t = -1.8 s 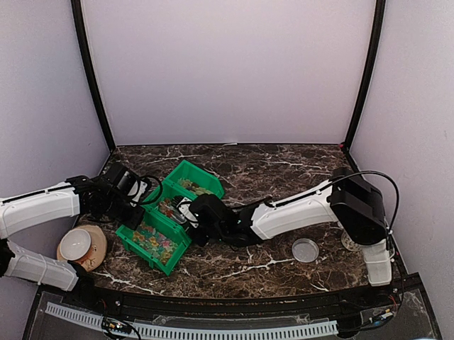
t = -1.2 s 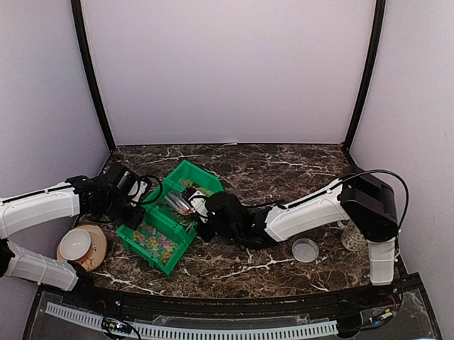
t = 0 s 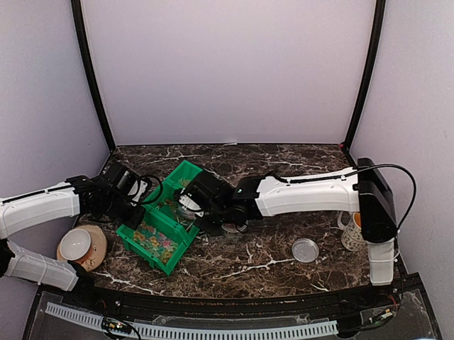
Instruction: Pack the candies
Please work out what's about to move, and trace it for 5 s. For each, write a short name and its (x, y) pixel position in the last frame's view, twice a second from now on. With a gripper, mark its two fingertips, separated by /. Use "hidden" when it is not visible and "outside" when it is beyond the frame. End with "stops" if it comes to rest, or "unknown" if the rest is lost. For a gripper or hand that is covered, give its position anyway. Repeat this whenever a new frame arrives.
metal scoop: (189, 211) (176, 208) (172, 209) (179, 213) (183, 211) (192, 203) (207, 193) (227, 188) (240, 200) (246, 209) (247, 215)
robot's right gripper: (202, 215)/(204, 213) (188, 216)/(189, 214) (181, 221)/(182, 219) (189, 224)/(191, 222) (195, 220)/(197, 218) (203, 214)/(205, 212) (215, 205)/(217, 203) (238, 200)/(240, 198) (254, 211)/(256, 209) (262, 220)/(264, 218) (261, 223)/(263, 221)

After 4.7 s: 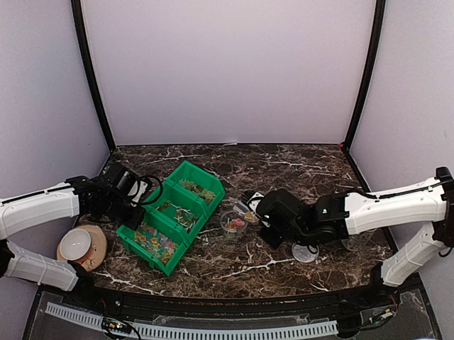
metal scoop: (248, 212) (247, 216) (246, 220) (245, 223) (244, 223) (241, 221) (237, 214) (235, 200) (239, 189) (252, 186) (258, 183)
robot's right gripper: (262, 222)/(264, 219) (261, 225)/(262, 223) (260, 225)/(262, 223) (262, 228)/(263, 225) (264, 227)/(265, 225) (263, 226)/(264, 223) (259, 221)/(260, 218) (253, 203)/(254, 200) (255, 200)/(257, 198) (262, 198)/(264, 196) (266, 195)/(268, 193)

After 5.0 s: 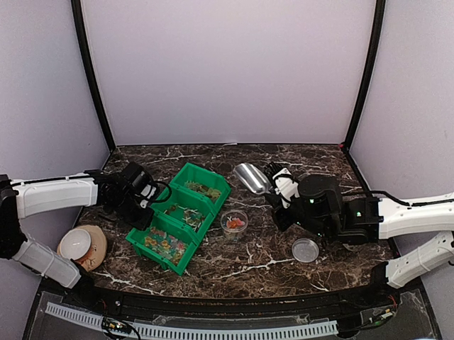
green three-compartment candy bin: (181, 217) (181, 220) (181, 220) (181, 220) (181, 220) (181, 219) (180, 219) (179, 219) (169, 216) (165, 229) (164, 232)
metal scoop: (258, 183) (253, 186) (248, 184) (246, 187) (247, 190) (247, 192) (247, 192) (246, 193) (240, 197) (231, 188) (215, 194)
robot's left gripper: (146, 223)/(149, 225) (142, 219)/(149, 222) (144, 193)/(155, 197) (153, 192)/(167, 197) (157, 199)/(168, 202) (160, 203)/(169, 206) (162, 206)/(169, 208) (164, 207)/(167, 207) (153, 203)/(155, 204) (151, 213)/(153, 214) (154, 216)/(156, 218)
robot's right gripper: (266, 195)/(268, 193) (263, 198)/(265, 196) (256, 196)/(258, 194) (255, 198)/(257, 197) (256, 202)/(258, 200) (255, 204)/(257, 202) (255, 204)/(257, 202) (255, 205)/(257, 203) (251, 208)/(253, 206) (244, 196)/(246, 194) (237, 202)/(238, 200)

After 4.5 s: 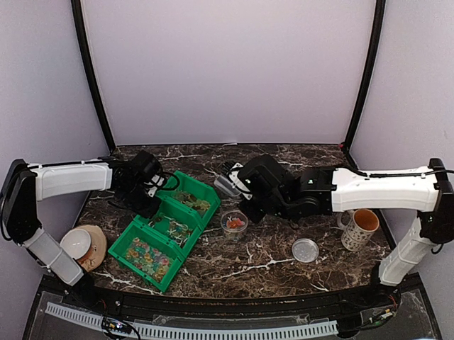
metal scoop: (231, 188) (215, 194) (201, 200) hidden hidden hidden hidden (186, 201) (189, 202) (192, 203) (197, 201)
robot's right gripper: (244, 196)/(246, 194) (237, 202)/(238, 200) (228, 211)/(228, 208) (222, 213)/(223, 210) (214, 212)/(214, 210) (203, 212)/(204, 210) (202, 215)/(203, 213) (203, 217)/(205, 215) (204, 216)/(206, 214) (201, 212)/(203, 211) (206, 208)/(208, 206)

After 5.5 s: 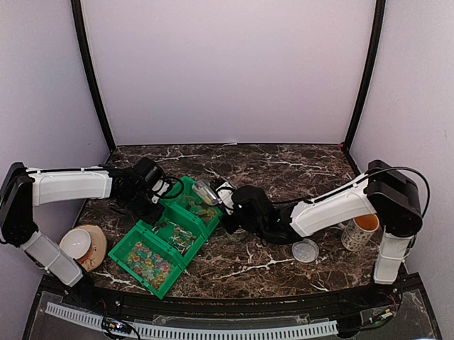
metal scoop: (210, 196) (217, 190) (229, 180) (241, 195) (246, 214) (248, 220) hidden hidden hidden hidden hidden
robot's right gripper: (219, 206)/(221, 204) (225, 202)/(227, 200) (237, 191)/(239, 189) (255, 210)/(257, 208) (263, 222)/(264, 219) (267, 227)/(268, 224) (267, 230)/(269, 227) (267, 226)/(268, 224) (260, 218)/(261, 215) (233, 217)/(234, 214) (225, 218)/(225, 216)

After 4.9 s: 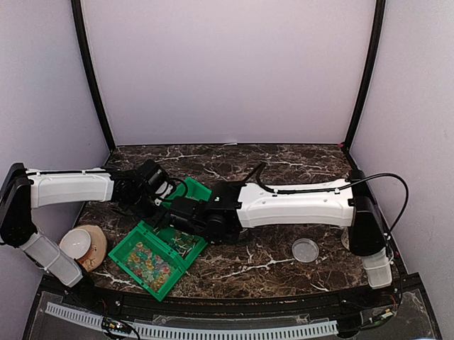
green three-compartment candy bin: (169, 236) (169, 236) (165, 235) (162, 234) (160, 235) (159, 235) (160, 235) (162, 235) stops
metal scoop: hidden hidden hidden (187, 204) (186, 204) (187, 204) (190, 205) (200, 206) (203, 205) (203, 209) (209, 206)
clear plastic jar: hidden hidden (240, 227) (240, 227) (240, 227) (240, 227) (241, 227) (246, 229) (249, 229) stops
robot's right gripper: (225, 216)/(225, 213) (227, 217)/(227, 215) (217, 217)/(216, 215) (209, 213)/(210, 211) (202, 212)/(203, 210) (196, 214)/(197, 212) (200, 215)/(202, 213) (207, 215)/(208, 214) (211, 214)/(213, 213) (217, 216)/(219, 214) (230, 213)/(231, 210)

